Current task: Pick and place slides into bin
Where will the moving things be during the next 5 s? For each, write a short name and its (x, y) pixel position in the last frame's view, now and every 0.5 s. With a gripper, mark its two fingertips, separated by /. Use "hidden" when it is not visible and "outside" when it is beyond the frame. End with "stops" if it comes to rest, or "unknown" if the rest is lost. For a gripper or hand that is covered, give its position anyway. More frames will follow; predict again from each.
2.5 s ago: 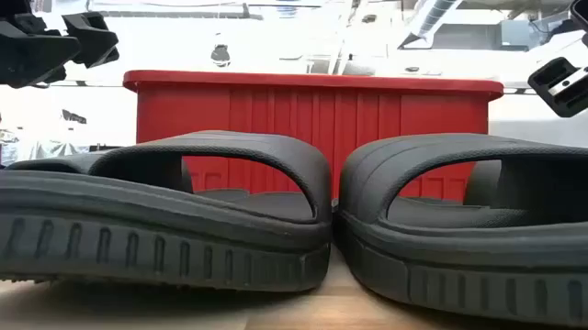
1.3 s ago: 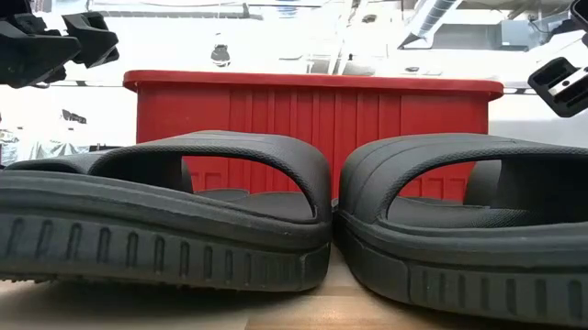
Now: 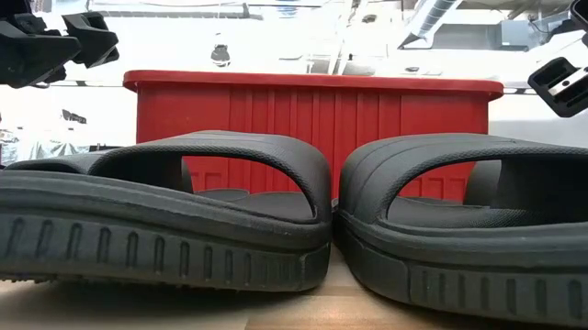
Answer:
robot's left gripper: (113, 42)/(77, 51) (113, 42)/(77, 51) (113, 42)/(77, 51) (110, 38)/(67, 32) (102, 7)/outside outside outside (125, 44)/(65, 13) (102, 108)/(41, 82) (30, 99)/outside (2, 168)/outside

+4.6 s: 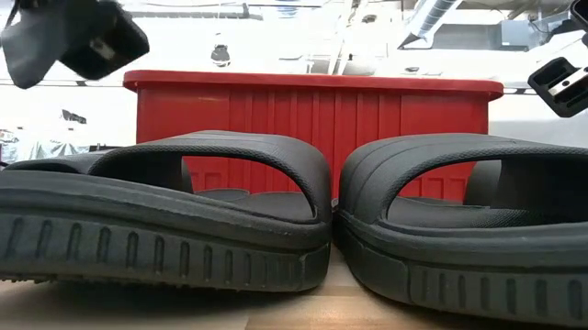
black slide sandal with segmented sole: (112, 201) (114, 201) (116, 201) (114, 189) (113, 191) (107, 189) (91, 165) (84, 115) (137, 59) (274, 1) hidden
robot's left gripper: (18, 83)/outside outside outside outside (25, 247)/outside outside outside outside outside outside outside

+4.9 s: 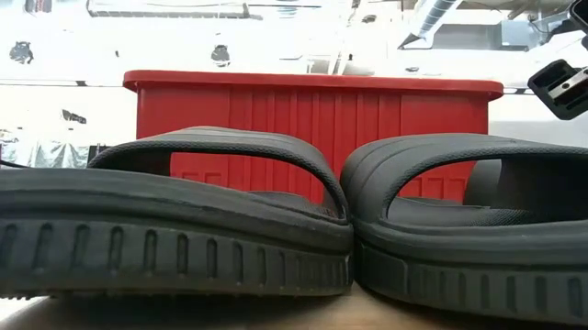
robot's left gripper: outside outside (258, 20)/(258, 20) (257, 98)/(257, 98) (269, 126)/(269, 126) (266, 132)/(266, 132) (268, 158)/(268, 158) (269, 178)/(269, 178) (266, 179)/(265, 180) (256, 179)/(255, 181) (259, 144)/(258, 143)

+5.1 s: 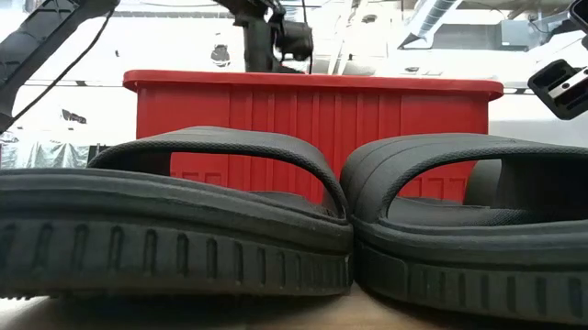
robot's left gripper: (259, 130)/(260, 129) (255, 64)/(257, 58) outside outside outside outside outside outside (180, 5)/outside stops

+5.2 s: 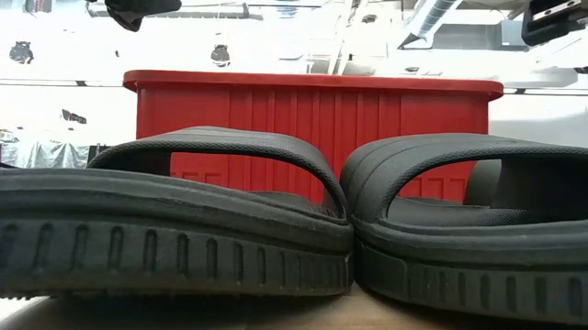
black slide sandal with ribbed sole: (470, 229) (470, 229) (470, 229) (470, 229) (470, 229) (470, 229) (470, 229) (470, 229) (470, 229) (473, 220) (477, 208)
robot's right gripper: outside outside outside (483, 31)/(472, 38) (542, 58)/(474, 97) (504, 68)/(444, 108) (512, 98)/(448, 140) (522, 96)/(456, 139) (509, 89)/(449, 133) (494, 109)/(445, 150) (541, 187)/(490, 216)

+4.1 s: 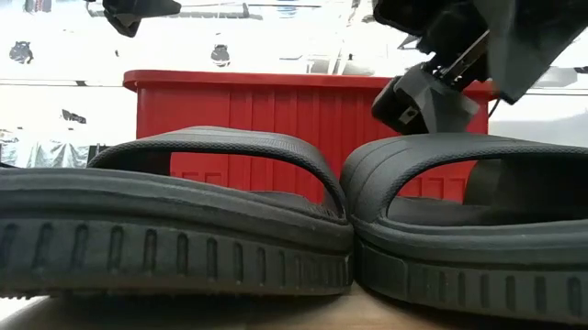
black slide sandal with ribbed sole: (470, 229) (474, 217) (477, 205) (480, 198) hidden hidden (342, 2) hidden hidden (332, 2) (331, 4)
robot's left gripper: (180, 9)/outside (180, 9)/outside (179, 9)/outside (175, 6)/outside outside outside outside outside outside outside outside
robot's right gripper: (495, 94)/(440, 136) (515, 135)/(460, 174) (522, 177)/(499, 191) (489, 70)/(487, 71) outside outside outside outside outside outside outside

